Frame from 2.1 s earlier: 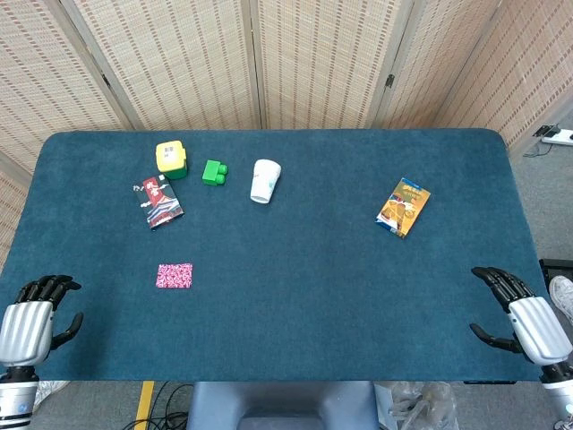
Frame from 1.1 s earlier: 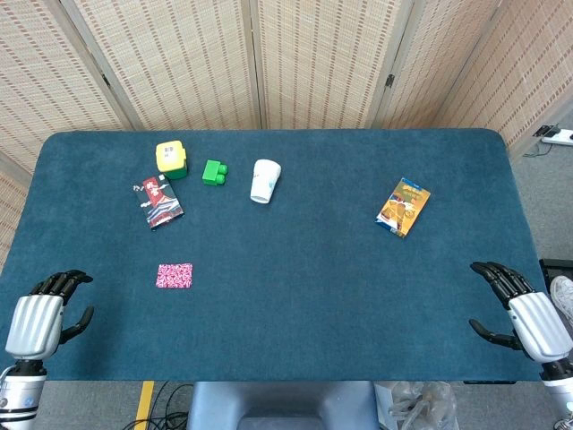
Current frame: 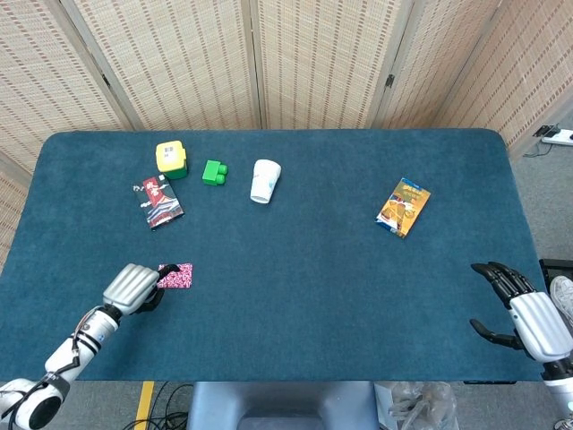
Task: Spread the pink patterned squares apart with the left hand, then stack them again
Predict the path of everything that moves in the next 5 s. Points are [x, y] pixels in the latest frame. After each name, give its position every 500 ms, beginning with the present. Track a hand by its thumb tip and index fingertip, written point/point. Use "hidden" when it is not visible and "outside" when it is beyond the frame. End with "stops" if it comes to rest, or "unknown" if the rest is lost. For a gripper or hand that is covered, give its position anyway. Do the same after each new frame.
pink patterned square: [175, 276] [175, 276] [174, 277] [172, 283] [171, 297] [171, 299] [170, 307] [170, 314] stops
left robot hand: [162, 289]/[178, 270] [159, 289]/[174, 269] [157, 290]/[171, 270] [155, 298]/[170, 277] [154, 308]/[169, 288] [158, 305]/[171, 285] [157, 312]/[171, 293] [156, 311]/[169, 292] [160, 301]/[172, 282] [175, 304]/[188, 285] [171, 303]/[184, 284]
right robot hand: [471, 320]/[472, 266] [473, 319]/[474, 264] [474, 318]/[475, 263] [475, 318]/[477, 264] [476, 320]/[479, 264] [477, 320]/[480, 265] [478, 321]/[481, 266] stops

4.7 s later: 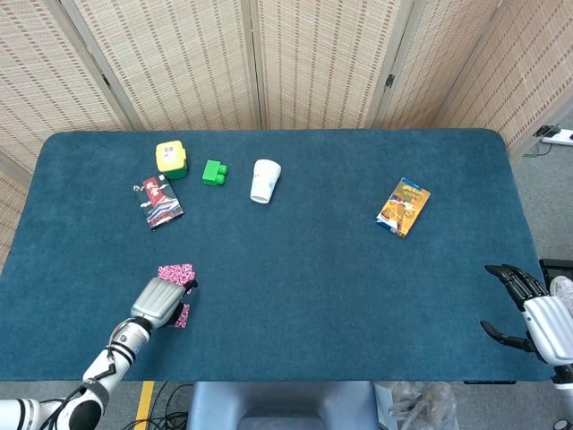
pink patterned square: [177, 282] [177, 281] [185, 285] [197, 291] [197, 291] [202, 292] [209, 292] [209, 292] [218, 290] stops
left robot hand: [182, 305]/[196, 286] [164, 302]/[176, 282] [164, 305]/[176, 285] [175, 309]/[188, 289] [165, 307]/[177, 287] [167, 310]/[180, 290] [181, 312]/[193, 291] [174, 310]/[187, 290] [185, 314]/[198, 297] [172, 302]/[182, 272] [163, 292]/[171, 253]

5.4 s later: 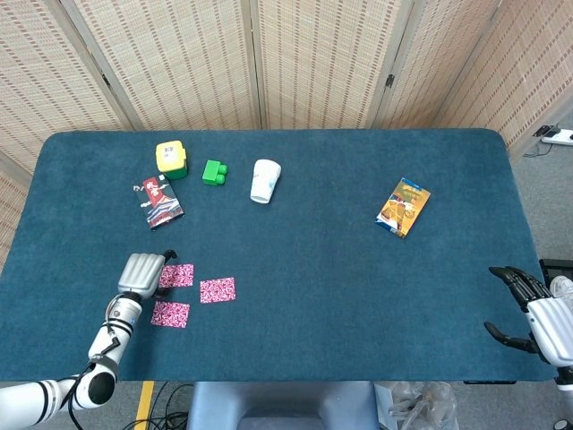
pink patterned square: [176, 276] [176, 276] [176, 276] [176, 276] [176, 274] [177, 275] [173, 286] [172, 305] [171, 314] stops
left robot hand: [168, 290]/[176, 256] [170, 290]/[175, 259] [172, 290]/[177, 262] [174, 289]/[178, 262] [174, 288]/[179, 262] [174, 288]/[179, 263] [169, 299]/[175, 273] [166, 318]/[174, 292] [165, 328]/[174, 301] [172, 325]/[183, 289] [191, 316]/[202, 277]

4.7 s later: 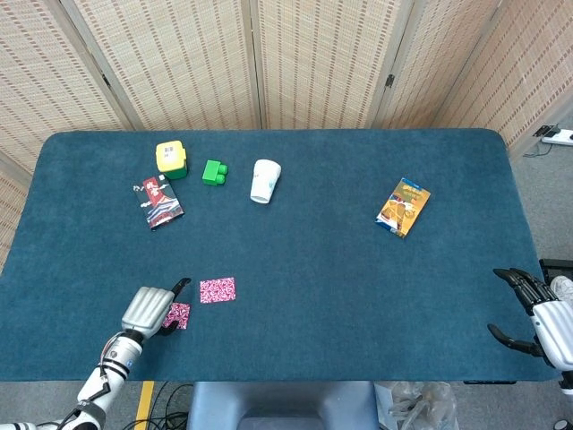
pink patterned square: [218, 290] [218, 290] [218, 290] [218, 290] [218, 291] [214, 293] [199, 299] [177, 310] [171, 314] stops
left robot hand: [176, 322]/[190, 280] [200, 311]/[211, 275] [209, 306]/[217, 276] [212, 305]/[219, 278] [213, 305]/[218, 279] [210, 307]/[216, 279] [191, 314]/[201, 287] [169, 323]/[178, 296] [163, 326]/[173, 300] [162, 328]/[173, 299] [150, 308]/[158, 277]

